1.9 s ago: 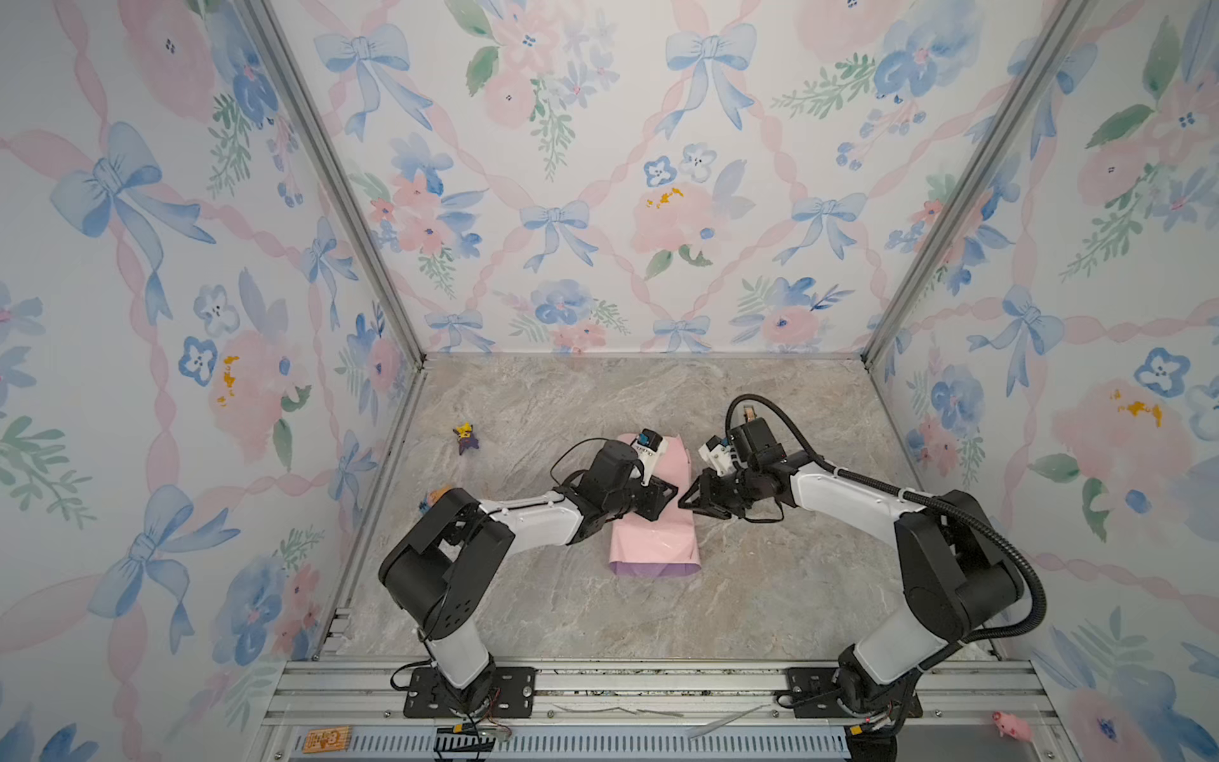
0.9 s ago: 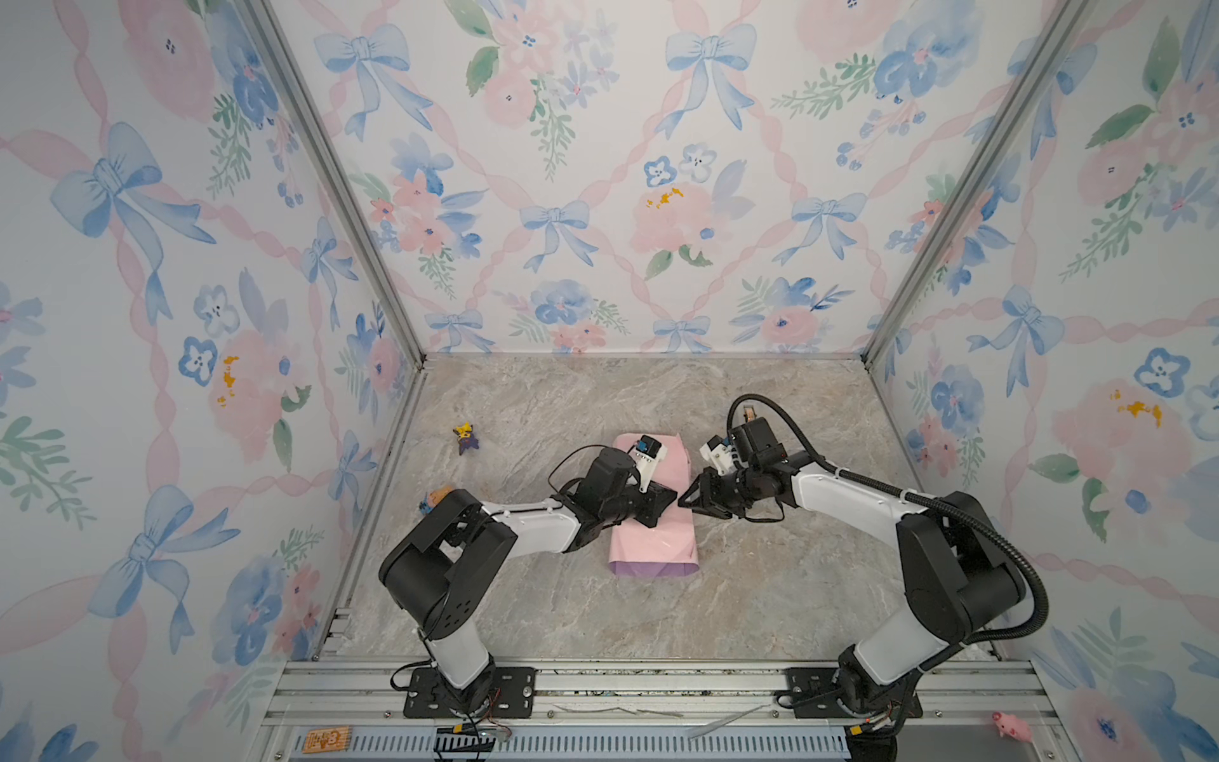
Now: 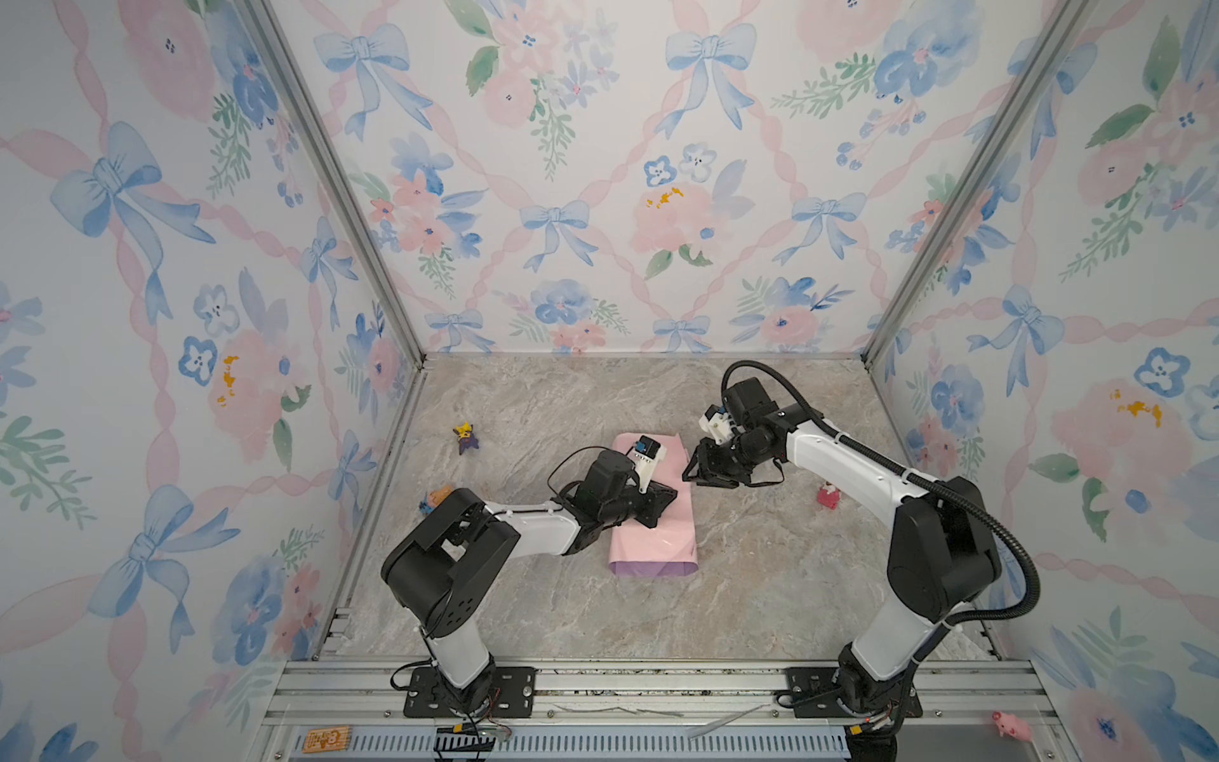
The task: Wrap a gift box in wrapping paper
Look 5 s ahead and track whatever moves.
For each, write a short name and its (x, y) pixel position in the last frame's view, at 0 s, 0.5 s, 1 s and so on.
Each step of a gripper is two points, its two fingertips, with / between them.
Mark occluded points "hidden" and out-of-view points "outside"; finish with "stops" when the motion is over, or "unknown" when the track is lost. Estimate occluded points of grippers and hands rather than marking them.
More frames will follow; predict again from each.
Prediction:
robot's left gripper: (670, 493)/(675, 496) (670, 493)/(675, 496) (670, 493)/(675, 496) (670, 493)/(675, 496) (670, 493)/(675, 496) (670, 493)/(675, 496) (670, 493)/(675, 496) (666, 490)/(677, 496) (620, 459)/(643, 461) (619, 495)/(633, 494) (628, 475)/(649, 477)

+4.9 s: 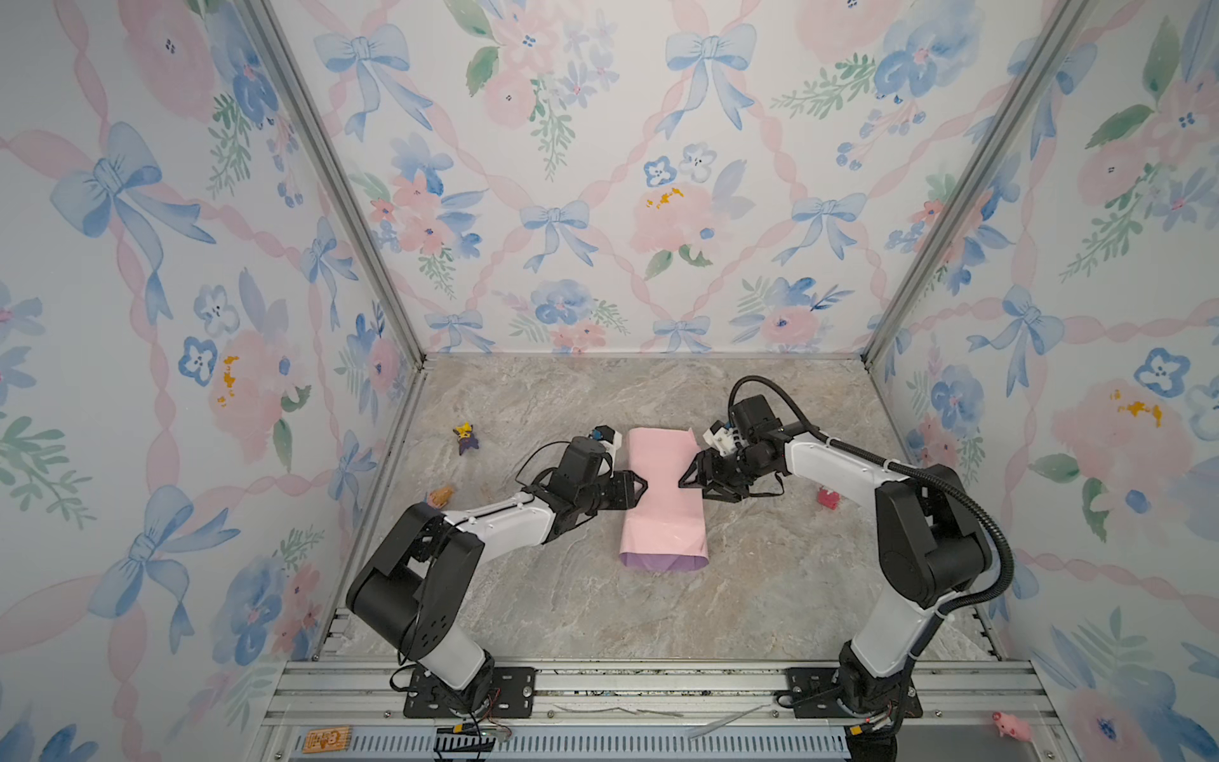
robot's left gripper: (630, 485)/(646, 485) (648, 464)/(665, 491) (657, 482)/(667, 516) (660, 481)/(669, 516) (661, 488)/(669, 528) (653, 498)/(659, 535) (658, 494)/(664, 524) (667, 478)/(677, 515) (664, 491)/(669, 513) stops
robot's right gripper: (681, 484)/(700, 494) (712, 485)/(733, 493) (697, 514)/(720, 516) (690, 524)/(714, 523) (687, 531)/(711, 529) (690, 534)/(716, 532) (689, 529)/(714, 527) (690, 521)/(710, 519) (690, 520)/(714, 517) (693, 515)/(705, 513) (696, 513)/(706, 511)

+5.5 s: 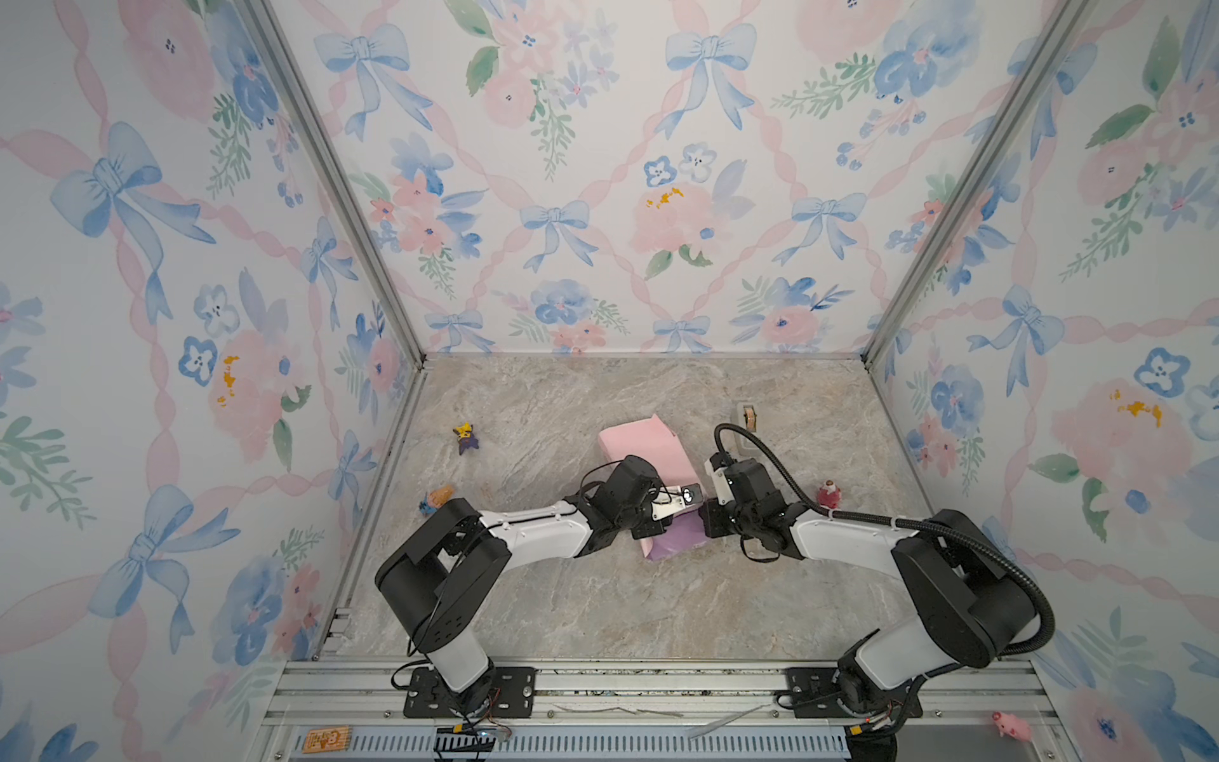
robot's right gripper: (698, 512)/(702, 512) (701, 519)/(709, 517) (710, 521)/(724, 519) (722, 507)/(730, 508) (700, 515)/(705, 516) (688, 525)/(694, 526) (683, 524)/(690, 525) (686, 525)/(692, 526) (684, 525)/(688, 525) (683, 525)/(685, 525) (687, 541)/(695, 541)

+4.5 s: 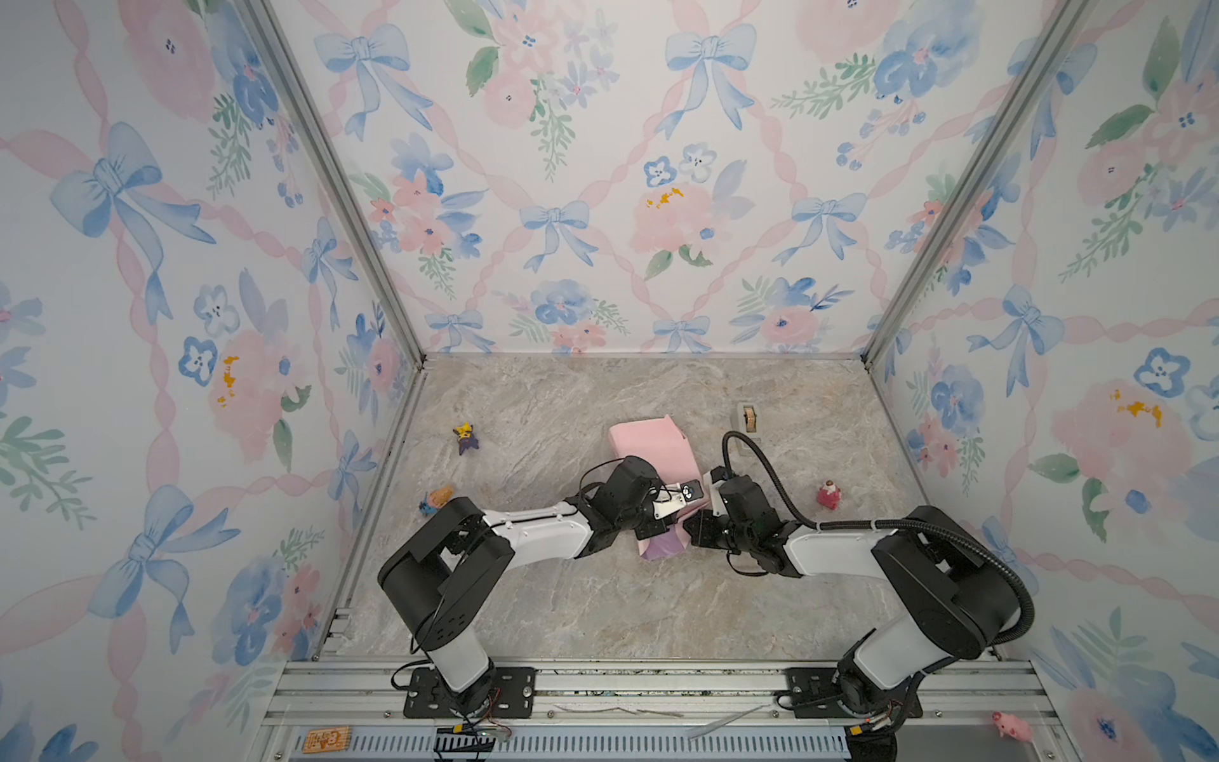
robot's left gripper: (671, 492)/(677, 510) (672, 492)/(678, 511) (663, 452)/(681, 474) (613, 473)/(633, 479) (644, 460)/(660, 465) (627, 487)/(646, 494) (628, 524)/(644, 530) (632, 526)/(644, 529) (637, 523)/(644, 524) (640, 522)/(643, 523) (612, 507)/(622, 509)
robot's right gripper: (683, 525)/(685, 525) (687, 541)/(695, 541) (703, 454)/(722, 457) (687, 474)/(702, 478) (694, 482)/(711, 489) stops

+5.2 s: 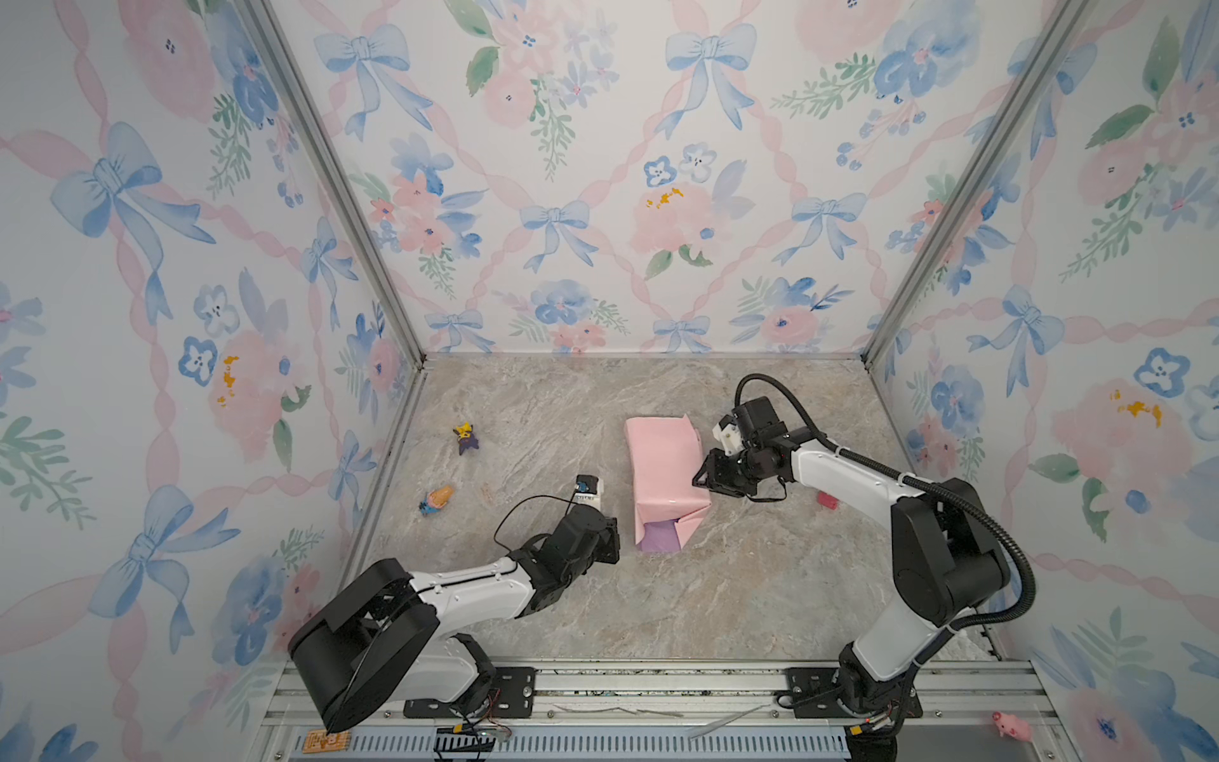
robot's left gripper: (610, 521)/(616, 521) (639, 527)/(642, 528) (654, 526)/(658, 527) (657, 521)/(663, 522) (656, 522)/(662, 524) (655, 520)/(662, 522) (657, 520)/(664, 523) (657, 515)/(664, 517) (648, 517)/(655, 519) (651, 528)/(657, 529) (657, 537)/(663, 539)

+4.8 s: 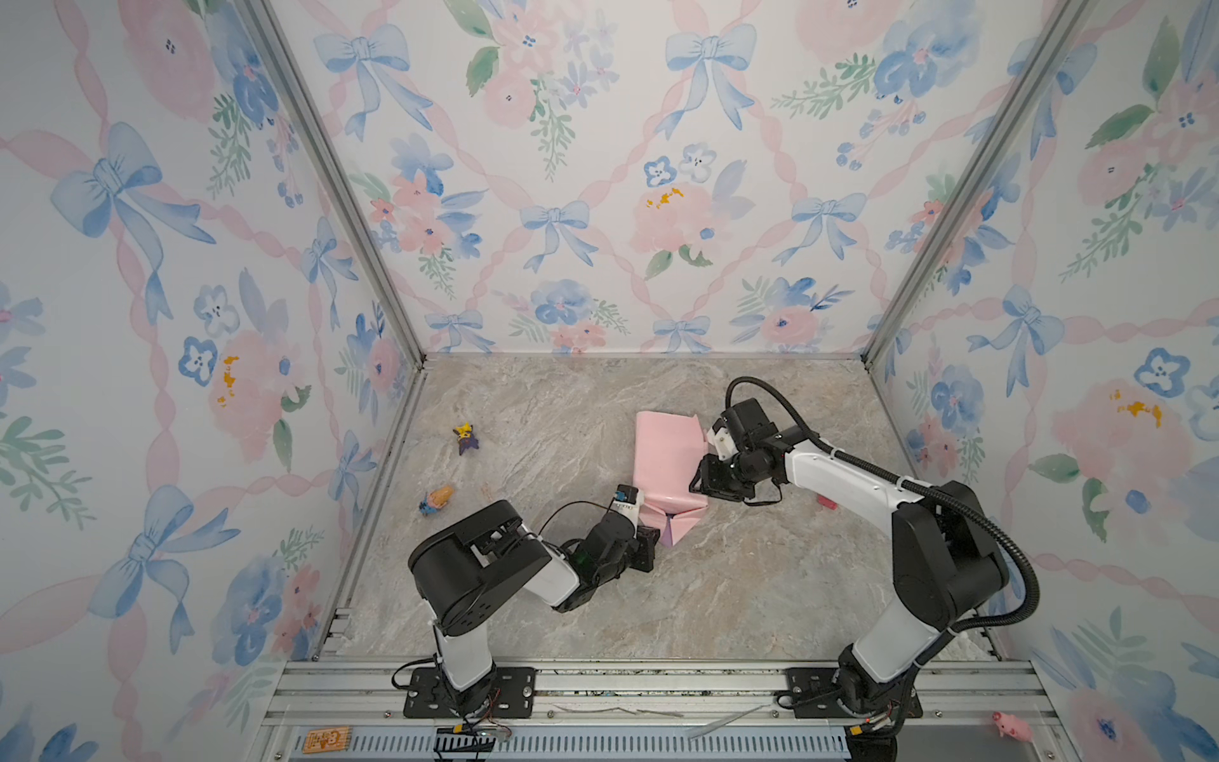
robot's right gripper: (690, 489)/(706, 493) (689, 489)/(707, 493) (688, 489)/(708, 493) (688, 489)/(708, 493) (688, 489)/(708, 493) (697, 475)/(718, 479) (697, 513)/(720, 519) (688, 494)/(713, 503) (690, 487)/(712, 495) stops

